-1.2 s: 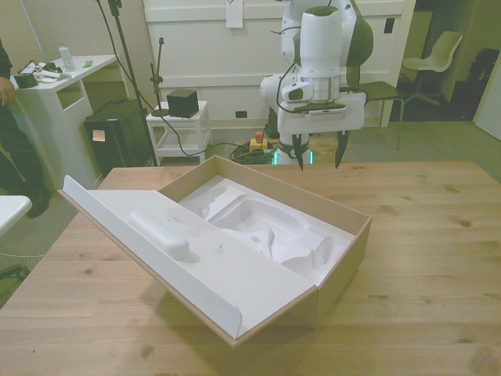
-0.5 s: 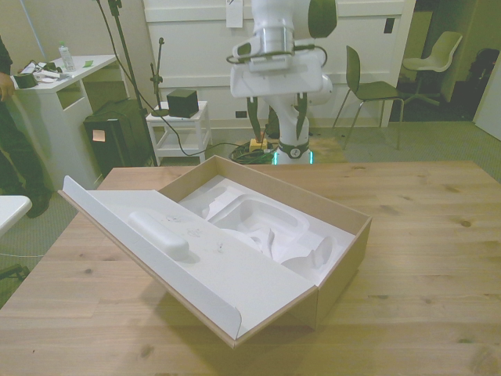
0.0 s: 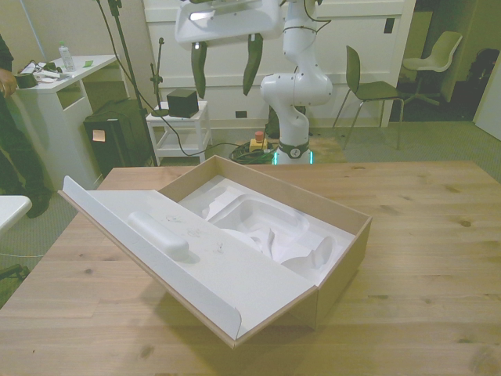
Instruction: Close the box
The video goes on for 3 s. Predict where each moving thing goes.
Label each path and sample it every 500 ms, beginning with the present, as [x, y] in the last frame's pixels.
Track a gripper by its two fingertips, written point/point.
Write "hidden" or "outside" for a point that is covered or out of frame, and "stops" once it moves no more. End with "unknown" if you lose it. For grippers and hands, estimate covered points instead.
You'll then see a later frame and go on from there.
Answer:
robot gripper: [201, 98]/[246, 96] [109, 105]/[144, 105] [22, 121]/[47, 125] [13, 150]/[40, 155] [35, 190]/[62, 200] [54, 214]/[78, 226] [70, 198]/[97, 204]

